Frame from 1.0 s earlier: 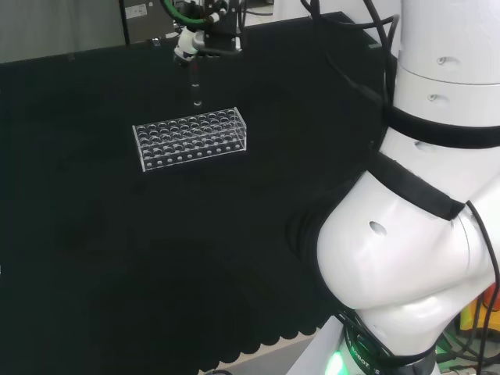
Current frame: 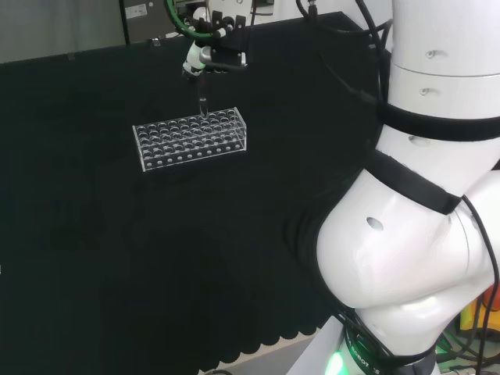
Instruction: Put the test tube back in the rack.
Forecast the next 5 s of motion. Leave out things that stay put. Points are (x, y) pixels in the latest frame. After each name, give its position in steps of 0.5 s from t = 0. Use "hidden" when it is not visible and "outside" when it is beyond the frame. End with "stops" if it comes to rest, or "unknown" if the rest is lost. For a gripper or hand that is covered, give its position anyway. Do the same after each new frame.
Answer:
clear test tube: (202, 95) (204, 101) (206, 106) (208, 111) (207, 115) (206, 120) (206, 126) (207, 132) (207, 134) (205, 132) (204, 130)
robot's hand: (192, 72) (190, 78) (195, 84) (199, 88) (200, 91) (194, 99) (196, 105) (198, 113) (195, 120) (196, 116) (202, 99)

